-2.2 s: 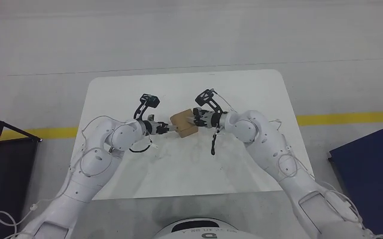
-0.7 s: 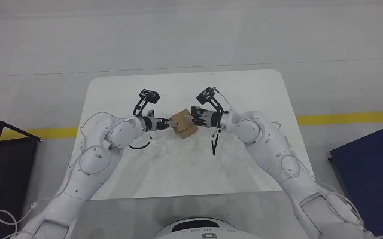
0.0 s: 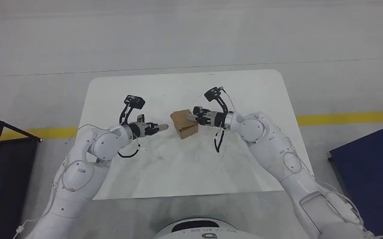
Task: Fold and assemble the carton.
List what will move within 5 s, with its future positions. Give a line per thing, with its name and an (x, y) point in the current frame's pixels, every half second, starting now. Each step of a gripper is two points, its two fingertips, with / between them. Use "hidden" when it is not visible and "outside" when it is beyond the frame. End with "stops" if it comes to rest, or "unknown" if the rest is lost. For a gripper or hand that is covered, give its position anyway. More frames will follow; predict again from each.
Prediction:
robot's left gripper: (143, 120)/(169, 127) (152, 116)/(178, 124) (152, 114)/(178, 122) (149, 118)/(175, 125) (147, 119)/(169, 120) (148, 123)/(161, 119) (162, 120)/(148, 103) (170, 119)/(162, 103) (172, 120)/(167, 105) (156, 128)/(160, 114) (156, 138)/(167, 125)

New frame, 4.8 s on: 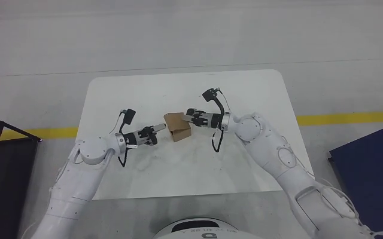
robot's left gripper: (155, 138)/(166, 125) (157, 138)/(169, 125) (158, 138)/(171, 125) (160, 137)/(172, 124) (151, 131)/(158, 116) (147, 133)/(152, 119) (142, 136)/(144, 122) stops
robot's right gripper: (181, 117)/(186, 114) (181, 117)/(186, 114) (180, 118)/(185, 115) (180, 118)/(188, 111) (173, 123)/(188, 106) (166, 127)/(181, 110) (164, 130)/(179, 113) (164, 130)/(182, 113) (169, 125)/(183, 113) (183, 117)/(183, 116) (177, 128)/(182, 121)

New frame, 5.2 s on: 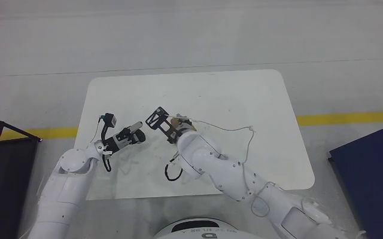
robot's left gripper: (144, 134)/(142, 123) (144, 134)/(142, 123) (144, 134)/(142, 123) (144, 134)/(142, 123) (144, 134)/(142, 123) (144, 134)/(142, 123) (144, 134)/(142, 123) (148, 134)/(144, 121) (165, 134)/(159, 119) (169, 134)/(165, 119) (166, 132)/(161, 118)
robot's right gripper: (165, 134)/(183, 116) (162, 122)/(192, 104) (173, 121)/(180, 116) (174, 128)/(181, 122) (173, 130)/(183, 121) (174, 130)/(186, 119) (171, 134)/(192, 113) (167, 122)/(189, 107) (182, 120)/(194, 113) (175, 128)/(187, 121) (175, 129)/(188, 122)

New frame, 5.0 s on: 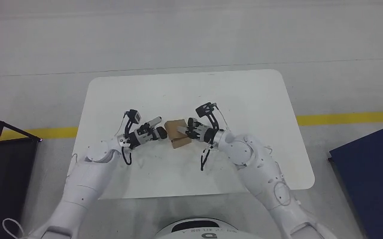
robot's left gripper: (166, 132)/(161, 118) (158, 125)/(139, 110) (162, 127)/(151, 113) (164, 128)/(155, 114) (163, 127)/(154, 112) (158, 122)/(147, 109) (169, 126)/(168, 116) (169, 129)/(174, 122) (162, 123)/(161, 115) (163, 125)/(167, 118) (166, 125)/(170, 120)

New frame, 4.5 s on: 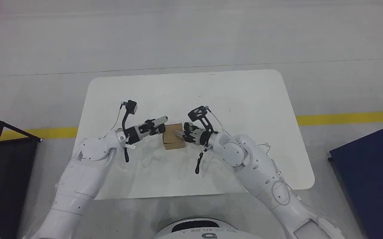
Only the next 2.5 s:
robot's left gripper: (163, 125)/(167, 118) (166, 125)/(170, 120) (138, 113)/(132, 105) stops
robot's right gripper: (174, 133)/(185, 127) (174, 130)/(185, 123) (170, 126)/(170, 126) (169, 132)/(169, 132) (168, 131)/(168, 131) (181, 138)/(182, 138)

